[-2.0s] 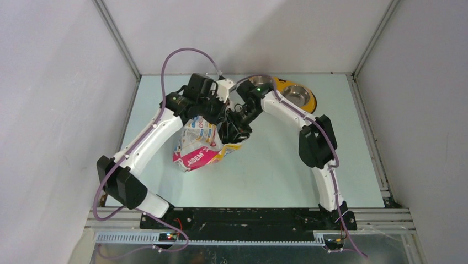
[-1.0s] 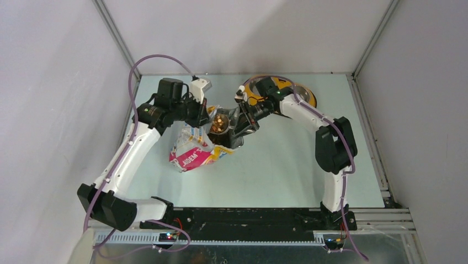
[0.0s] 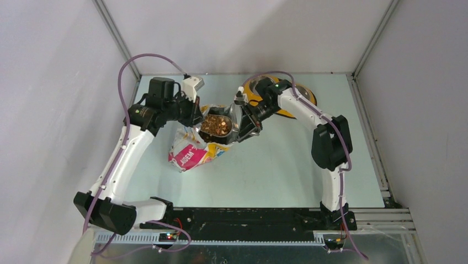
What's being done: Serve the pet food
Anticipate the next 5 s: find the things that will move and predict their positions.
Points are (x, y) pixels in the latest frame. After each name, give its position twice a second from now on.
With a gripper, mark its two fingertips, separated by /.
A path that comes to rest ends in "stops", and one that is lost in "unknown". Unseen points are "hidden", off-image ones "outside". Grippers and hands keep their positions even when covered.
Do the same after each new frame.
metal scoop: (224, 127) (219, 123) (215, 121) (216, 121) (218, 121) (220, 122) (223, 121) (226, 119) (228, 120) (232, 117) (239, 109)
portion of brown kibble: (216, 125) (212, 122) (209, 119) (209, 118) (211, 119) (212, 120) (215, 119) (218, 117) (220, 118) (224, 115) (231, 106)
robot's left gripper: (205, 119)/(205, 119) (205, 118)/(205, 118) (202, 118)/(202, 118) (199, 116)/(199, 116) (199, 116)/(199, 116) (199, 116)/(199, 116) (198, 116)/(198, 116) (197, 116)/(197, 116) stops
robot's right gripper: (237, 140)/(237, 141) (230, 136)/(231, 137) (219, 133)/(220, 135) (230, 132)/(231, 134) (235, 141)/(236, 142) (234, 140)/(235, 141) (230, 138)/(231, 140) (239, 132)/(239, 134) (242, 135)/(243, 137) (244, 135)/(244, 136) (250, 127)/(251, 129)

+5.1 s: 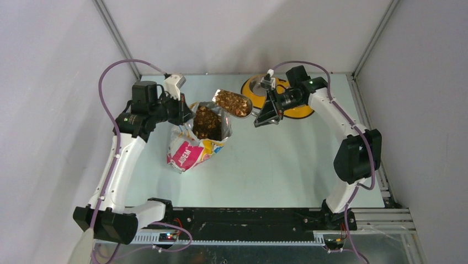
metal scoop: (241, 106) (259, 91) (273, 85) (285, 82) (293, 84) (301, 86) (304, 90) (305, 95) (306, 99) stops
portion of brown kibble: (233, 104) (252, 88) (268, 82) (280, 79) (289, 80) (297, 81) (300, 86) (301, 91) (302, 96) stops
robot's right gripper: (254, 124)/(255, 125) (270, 110)/(270, 111) (281, 105)/(281, 107) (291, 98)/(292, 100) (299, 96)/(299, 99) (304, 99)/(304, 102) (305, 104)/(306, 106) (306, 109)/(307, 111) (307, 112)/(308, 114) stops

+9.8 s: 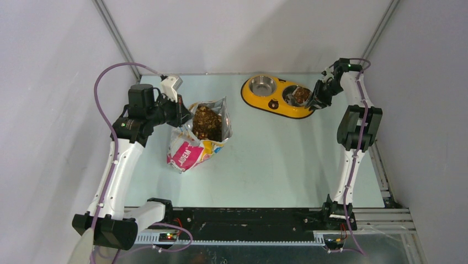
robot's right gripper: (306, 108)/(308, 110) (306, 107)/(309, 108) (306, 107)/(309, 108) (307, 108)/(309, 109) (307, 109)/(309, 110) (306, 110)/(309, 110) (307, 109)/(310, 110) (309, 109)/(312, 109) (306, 109)/(310, 108) (310, 108)/(313, 107) (313, 103)/(317, 102)

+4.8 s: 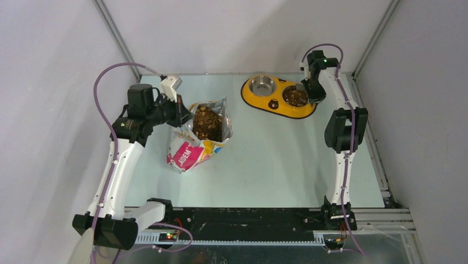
colorful pet food bag: (198, 136) (198, 136) (198, 136) (198, 136) (198, 135) (197, 135) (195, 135) (193, 133) (189, 131) stops
metal scoop: (304, 93) (303, 91) (303, 92) (302, 93) (294, 97) (273, 105) (252, 113) (236, 119) (231, 115) (242, 110) (240, 113)
robot's left gripper: (194, 115)/(194, 115) (194, 115)/(194, 115) (194, 115)/(194, 115) (194, 115)/(194, 115) (193, 115)/(193, 115) (188, 114)/(188, 114) (188, 113)/(188, 113) (178, 111)/(195, 115) (173, 111)/(173, 111) (159, 106)/(159, 106) (163, 95)/(179, 98)
robot's right gripper: (313, 106)/(316, 105) (314, 103)/(317, 101) (317, 102)/(320, 100) (313, 103)/(316, 101) (315, 103)/(318, 101) (286, 102)/(289, 101) (253, 128)/(255, 127) (247, 132)/(249, 131) (241, 128)/(243, 127) (256, 121)/(259, 121) (252, 126)/(255, 125)

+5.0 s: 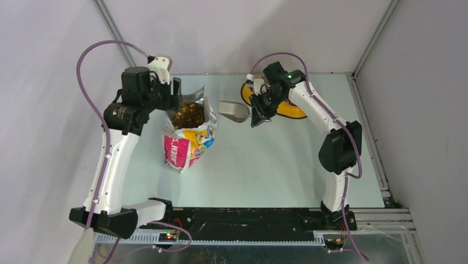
metal scoop: (240, 113) (252, 109) (253, 125) (252, 125) (251, 124) (252, 120) (252, 117) (250, 113) (243, 105) (238, 108) (233, 111)
robot's left gripper: (164, 94)/(182, 98) (192, 86)/(211, 99) (225, 94)/(237, 108) (228, 98)/(239, 114) (230, 112)/(238, 123) (236, 115)/(236, 115) (235, 112)/(236, 113) (216, 101)/(230, 110) (167, 82)/(191, 91) (173, 92)/(188, 101) (189, 100)/(189, 100)
robot's right gripper: (252, 126)/(255, 125) (266, 124)/(268, 123) (273, 140)/(274, 138) (272, 140)/(272, 139) (270, 139)/(271, 138) (271, 130)/(272, 129) (270, 125)/(270, 124) (268, 123)/(269, 122) (258, 113)/(260, 112) (255, 118)/(257, 117) (250, 118)/(252, 116)

